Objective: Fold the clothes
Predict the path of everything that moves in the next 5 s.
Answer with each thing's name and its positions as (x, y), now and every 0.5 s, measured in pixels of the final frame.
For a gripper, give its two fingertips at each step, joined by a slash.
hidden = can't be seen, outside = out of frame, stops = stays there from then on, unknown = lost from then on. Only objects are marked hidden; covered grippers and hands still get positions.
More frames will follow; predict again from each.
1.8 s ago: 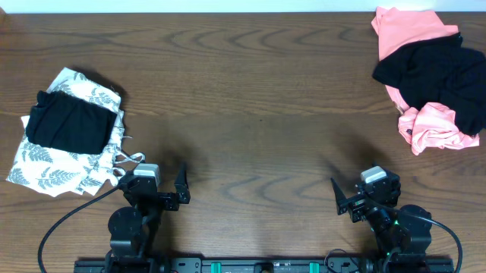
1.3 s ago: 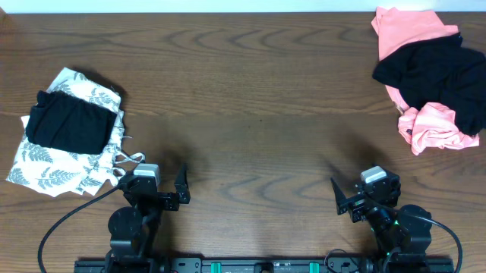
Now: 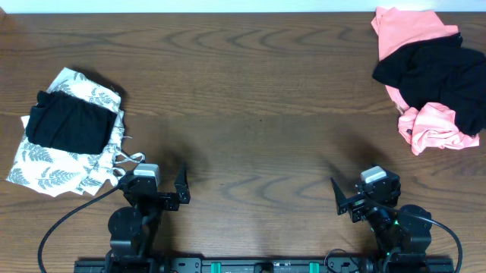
black shirt with white logo: (440, 78) (440, 78) (440, 78) (440, 78) (440, 78) (440, 78) (440, 78) (440, 78) (432, 74) (397, 51) (317, 60)
robot's left gripper: (146, 160)/(184, 164) (146, 160)/(184, 164) (146, 160)/(184, 164) (147, 160)/(185, 164) (149, 153)/(188, 159) (139, 117)/(181, 118) (139, 101)/(181, 102) (139, 102)/(181, 102) (139, 102)/(181, 103) (139, 102)/(181, 102) (141, 111)/(183, 111)
robot's right gripper: (334, 179)/(371, 164) (334, 179)/(371, 164) (334, 179)/(371, 164) (327, 178)/(362, 158) (334, 156)/(373, 140) (330, 104)/(365, 91) (380, 54)/(416, 69) (417, 50)/(442, 69) (420, 59)/(420, 59) outside outside

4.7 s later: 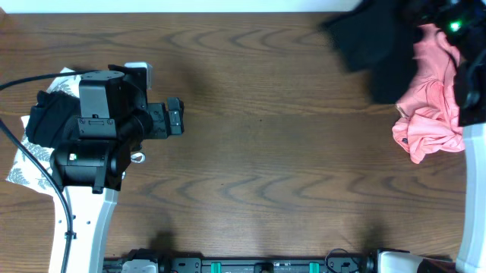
black shirt with white logo: (384, 42) (326, 63) (348, 70) (311, 77) (345, 62) (343, 67) (335, 70) (334, 74) (342, 64) (340, 58) (338, 76)
robot's left gripper: (140, 105)/(181, 106) (151, 112)/(191, 113) (178, 115)/(217, 124) (180, 115)/(219, 126) (182, 115)/(220, 126) (182, 115)/(220, 126) (182, 115)/(220, 126) (182, 115)/(220, 126) (182, 114)/(220, 126) (185, 112)/(223, 123) (187, 113)/(224, 124)
robot's right gripper: outside outside outside outside outside outside (338, 6)/(338, 6) (376, 5)/(376, 5) outside outside (385, 28)/(385, 28)

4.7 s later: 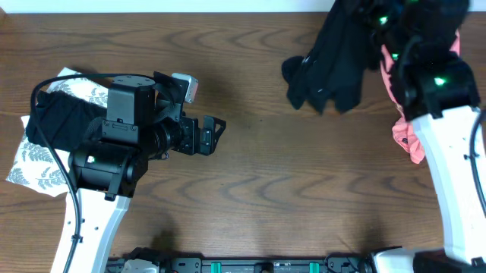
black shirt with white logo: (336, 58) (339, 87) (339, 106) (339, 106) (334, 104) (287, 38) (297, 60) (301, 68) (301, 68) (301, 68) (314, 86)
robot's left gripper: (187, 113)/(224, 124) (187, 113)/(224, 124) (187, 113)/(224, 124) (187, 113)/(224, 124) (187, 113)/(224, 124) (187, 113)/(224, 124) (187, 113)/(224, 124) (187, 113)/(224, 124) (215, 109)/(249, 124) (249, 84)/(279, 101) (244, 99)/(274, 113)
robot's right gripper: outside (404, 44)/(418, 47) (337, 66)/(365, 60) (305, 86)/(329, 80) (300, 65)/(300, 65) outside (324, 10)/(324, 10) (324, 13)/(324, 13) (324, 13)/(324, 13) (324, 14)/(324, 14) (367, 31)/(370, 31)

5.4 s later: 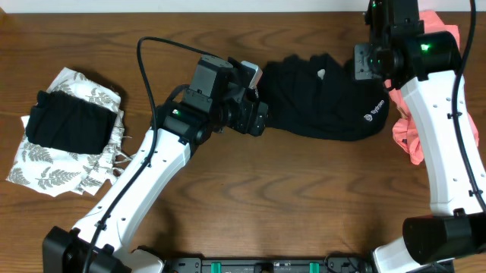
black shirt with white logo: (323, 99) (323, 99) (319, 96) (313, 75) (324, 58) (390, 66) (374, 114) (302, 118) (271, 117) (275, 116) (273, 112)
robot's left gripper: (242, 98)/(273, 112) (241, 97)/(272, 111) (241, 99)/(271, 113) (241, 98)/(272, 113) (240, 98)/(271, 112) (237, 95)/(268, 111) (206, 82)/(243, 94) (183, 83)/(221, 93) (174, 86)/(214, 94) (185, 90)/(222, 98) (184, 90)/(220, 99)
robot's right gripper: (358, 63)/(383, 61) (314, 80)/(338, 78) (302, 82)/(302, 82) (309, 9)/(309, 9) (326, 9)/(326, 9) outside outside (230, 56)/(230, 56) (238, 69)/(261, 55) (269, 69)/(292, 64) (270, 82)/(278, 81)

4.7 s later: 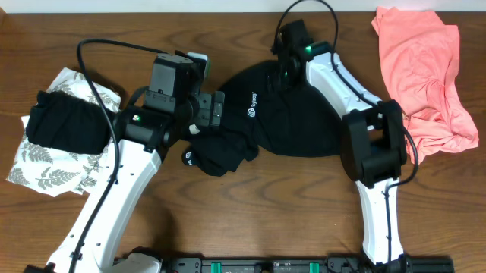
black shirt with white logo: (275, 116) (272, 108) (270, 96) (270, 115) (272, 111) stops
robot's left gripper: (184, 90)/(221, 98) (184, 90)/(220, 99) (184, 89)/(221, 97) (179, 84)/(218, 93) (215, 98)/(248, 113) (246, 124)/(273, 146) (250, 121)/(267, 150) (255, 124)/(266, 151) (256, 128)/(257, 130) (249, 98)/(254, 105) (255, 128)/(265, 145)
robot's right gripper: (268, 87)/(287, 84) (273, 63)/(273, 63) (259, 47)/(260, 46) (244, 74)/(255, 58) (284, 59)/(309, 50) (302, 57)/(328, 54) (302, 57)/(328, 54) (303, 57)/(327, 54) (304, 58)/(327, 55) (306, 59)/(330, 57) (347, 51)/(378, 56)

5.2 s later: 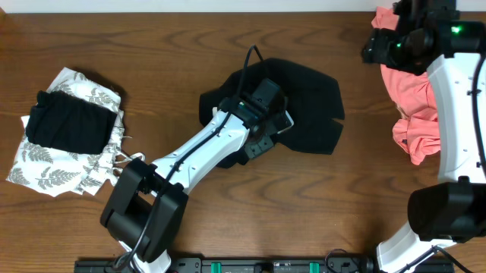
black shirt with white logo: (272, 111) (272, 111) (272, 111) (272, 111) (272, 111) (272, 111) (272, 111) (272, 111) (272, 111) (266, 112) (258, 113)
robot's left gripper: (252, 131)/(261, 148) (249, 137)/(249, 137) (239, 79)/(239, 80) (246, 112)/(255, 122) (260, 133)/(266, 146) (258, 123)/(263, 138) (262, 128)/(267, 143) (261, 134)/(261, 136) (252, 99)/(253, 99) (217, 78)/(217, 79) (203, 73)/(204, 74)
robot's right gripper: (364, 52)/(392, 59) (365, 52)/(392, 59) (364, 55)/(391, 61) (358, 67)/(386, 72) (358, 67)/(385, 72) (358, 67)/(386, 72) (358, 67)/(385, 72) (359, 67)/(385, 72) (356, 71)/(384, 76) (337, 103)/(360, 107) (321, 103)/(340, 105)

